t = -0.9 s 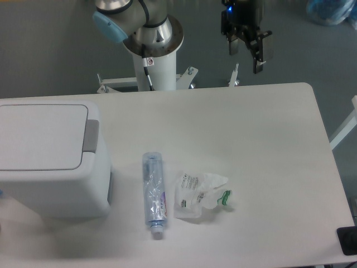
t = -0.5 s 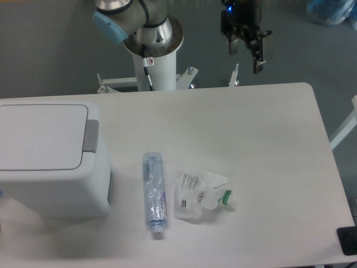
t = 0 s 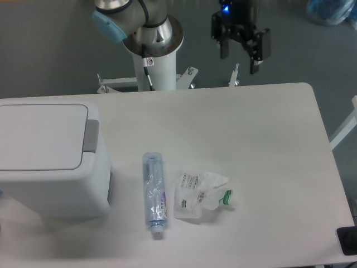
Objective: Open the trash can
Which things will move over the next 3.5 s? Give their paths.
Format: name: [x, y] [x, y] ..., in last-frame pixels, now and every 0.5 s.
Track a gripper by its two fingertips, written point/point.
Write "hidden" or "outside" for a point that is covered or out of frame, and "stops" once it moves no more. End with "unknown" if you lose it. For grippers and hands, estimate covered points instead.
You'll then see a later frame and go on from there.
gripper: [255, 69]/[227, 56] [211, 97]/[177, 87] [167, 130]/[124, 126] [141, 146]/[97, 141] [139, 147]/[95, 142] stops

